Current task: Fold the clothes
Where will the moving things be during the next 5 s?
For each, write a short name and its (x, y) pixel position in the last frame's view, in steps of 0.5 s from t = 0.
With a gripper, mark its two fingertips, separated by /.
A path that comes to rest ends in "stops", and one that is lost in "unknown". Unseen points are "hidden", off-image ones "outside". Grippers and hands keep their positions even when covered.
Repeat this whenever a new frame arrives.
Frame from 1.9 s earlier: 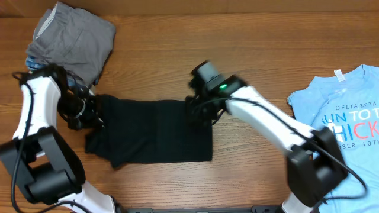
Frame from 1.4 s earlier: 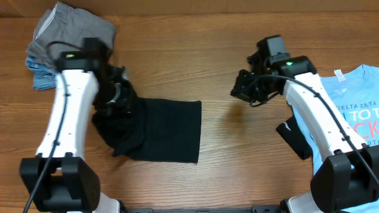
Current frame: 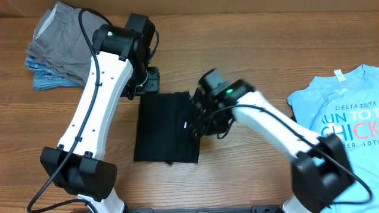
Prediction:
black shirt: (168, 127) (172, 128) (176, 129) (178, 130) (180, 131) (181, 131) (183, 130) stops
robot's left gripper: (134, 94)/(153, 94) (134, 93)/(154, 93) (134, 92)/(154, 92) (136, 100)/(156, 100) (143, 112)/(158, 111) (145, 115)/(157, 115) (143, 113)/(158, 113) (135, 125)/(156, 124) (112, 117)/(141, 111) (130, 128)/(152, 121) (138, 124)/(155, 121)
robot's right gripper: (193, 138)/(207, 134) (187, 148)/(194, 145) (203, 147)/(203, 147) (221, 135)/(226, 134) (201, 104)/(208, 104) (195, 110)/(195, 110) (206, 104)/(212, 106) (212, 101)/(221, 103) (213, 103)/(226, 103) (209, 127)/(215, 127) (211, 146)/(219, 147)

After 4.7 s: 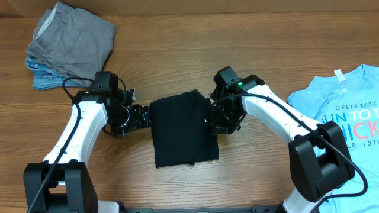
black shirt: (184, 129) (185, 129) (189, 128) (208, 117) (215, 115) (219, 115) (228, 115) (232, 115) (232, 115) (231, 119) (185, 80)
robot's left gripper: (133, 128)/(154, 122) (138, 123)/(155, 121) (137, 122)/(155, 120) (136, 122)/(156, 120) (140, 119)/(158, 117) (150, 116)/(168, 117) (162, 107)/(182, 110) (189, 111)/(204, 110) (206, 115)/(219, 112) (217, 122)/(218, 121) (180, 80)/(180, 80)
robot's right gripper: (209, 134)/(214, 134) (202, 143)/(209, 144) (212, 153)/(215, 154) (237, 114)/(239, 115) (241, 107)/(250, 110) (242, 132)/(244, 133) (260, 108)/(266, 110) (244, 123)/(248, 125) (241, 124)/(245, 126) (242, 128)/(244, 129) (244, 109)/(246, 111)

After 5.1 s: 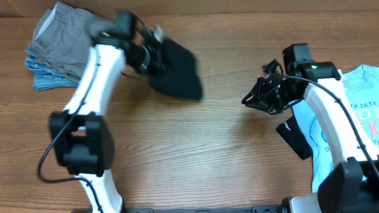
black shirt: (174, 70) (130, 47) (86, 24) (74, 26) (71, 35) (71, 37) (67, 41) stops
robot's left gripper: (168, 62)/(169, 62) (89, 13)/(90, 13) (65, 10)/(66, 10) (68, 31)/(70, 30) (23, 47)/(38, 34) (54, 22)/(54, 22) (46, 53)/(59, 47) (17, 15)/(49, 9) (44, 83)/(95, 84) (47, 94)/(94, 90) (50, 88)/(96, 83)
robot's right gripper: (244, 105)/(247, 106) (245, 106)/(248, 108) (245, 108)/(248, 109) (245, 109)/(248, 111) (245, 109)/(248, 111) (245, 108)/(248, 110) (245, 110)/(248, 111) (253, 83)/(261, 84) (261, 105)/(291, 97) (260, 113)/(289, 107) (264, 109)/(296, 99)

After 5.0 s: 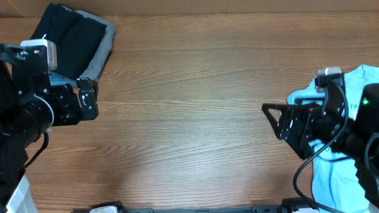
robot's left gripper: (50, 88)/(96, 83) (51, 87)/(96, 82) (51, 87)/(96, 82) (51, 87)/(96, 82) (51, 87)/(96, 82) (53, 86)/(99, 83) (31, 78)/(85, 78) (68, 110)/(112, 114) (91, 124)/(127, 127) (103, 126)/(135, 130) (103, 126)/(135, 130)
robot's right gripper: (264, 109)/(296, 99) (264, 129)/(300, 106) (256, 140)/(286, 125) (254, 134)/(283, 121) stops

